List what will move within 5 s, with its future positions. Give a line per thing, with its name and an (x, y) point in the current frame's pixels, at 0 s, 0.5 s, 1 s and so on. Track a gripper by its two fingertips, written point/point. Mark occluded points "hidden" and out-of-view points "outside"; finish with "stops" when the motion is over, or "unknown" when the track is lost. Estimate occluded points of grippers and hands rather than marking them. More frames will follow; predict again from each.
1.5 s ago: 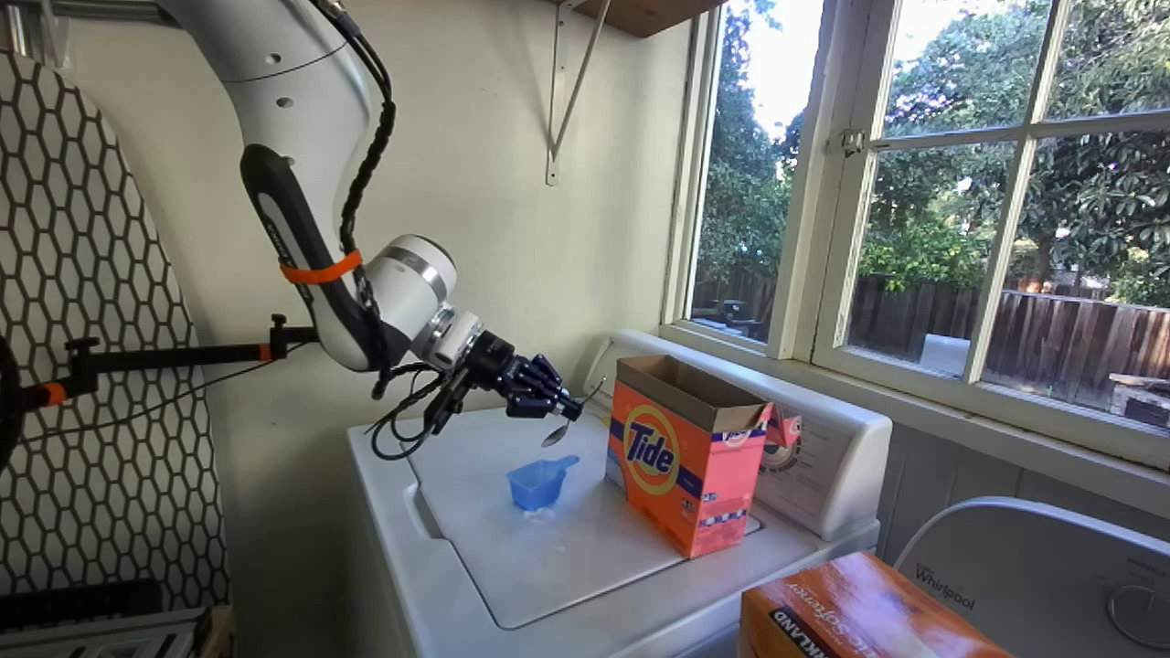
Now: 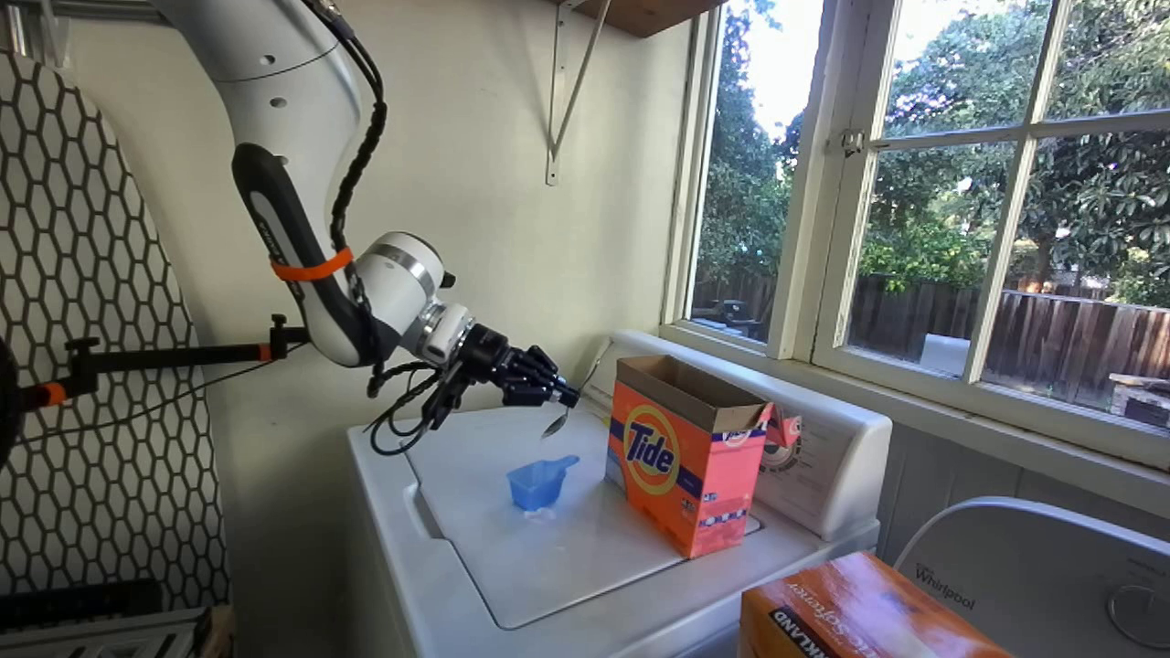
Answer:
metal spoon: (569, 406) (567, 401) (566, 397) (565, 393) (564, 389) (563, 385) (560, 384) (557, 383) (555, 382) stops
gripper: (577, 399)/(578, 395) (576, 397)/(577, 393) (575, 393)/(575, 389) (571, 388)/(572, 384) (569, 384)/(570, 381) (569, 379)/(570, 376) (568, 379)/(569, 376) (565, 378)/(566, 375) (562, 377)/(563, 374) (561, 374)/(562, 371) (562, 367)/(563, 364)

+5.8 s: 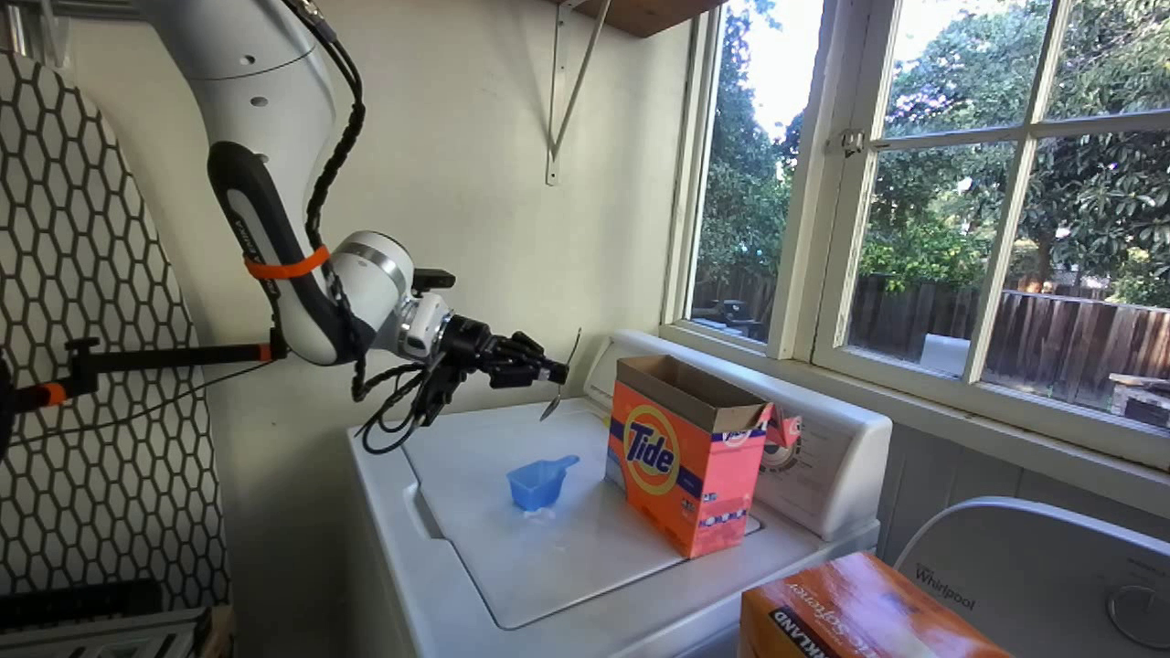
metal spoon: (561, 380) (560, 382) (560, 385) (560, 395) (561, 410) (558, 431) (547, 462) (537, 498) (535, 529) (536, 546) (536, 552)
gripper: (566, 374)/(567, 372) (567, 381)/(567, 378) (566, 380)/(567, 377) (565, 386)/(566, 383) (567, 405)/(568, 401) (565, 429)/(567, 426) (552, 467)/(555, 463) (538, 502)/(542, 497) (535, 532)/(539, 528) (530, 552)/(535, 548) (529, 557)/(533, 552)

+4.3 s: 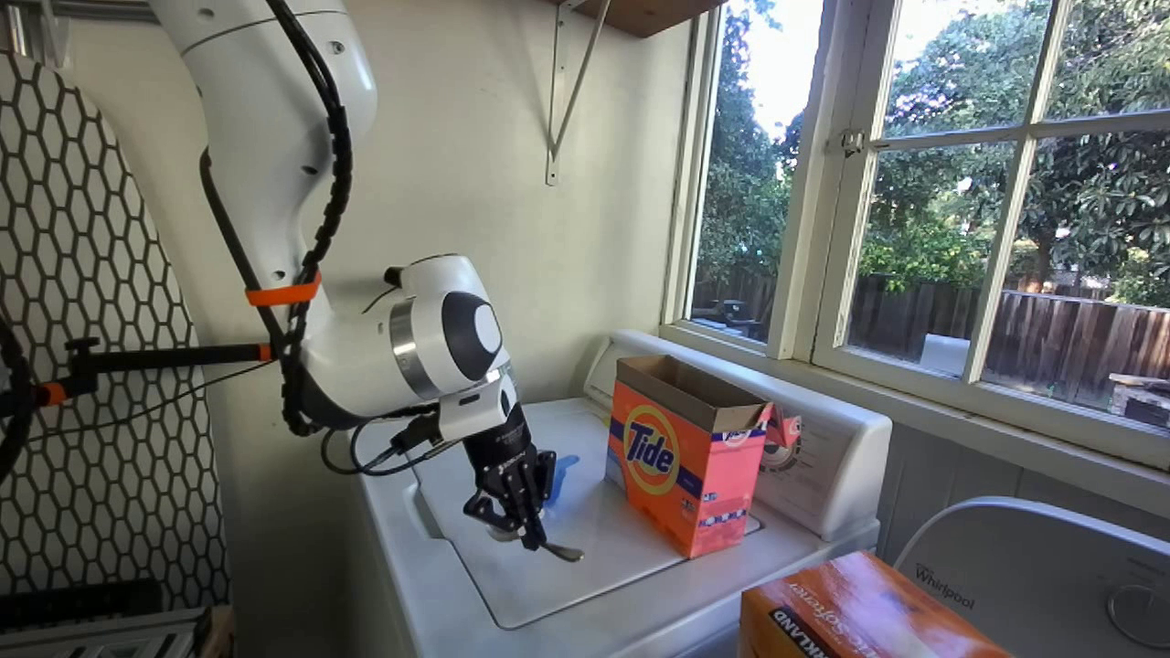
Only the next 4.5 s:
gripper: (534, 545)/(538, 540) (528, 556)/(533, 551) (530, 558)/(535, 553) (533, 559)/(538, 555) (533, 561)/(540, 553) (520, 568)/(554, 534) (517, 554)/(562, 510) (512, 556)/(546, 508) (516, 542)/(537, 498) (531, 500)/(545, 464)

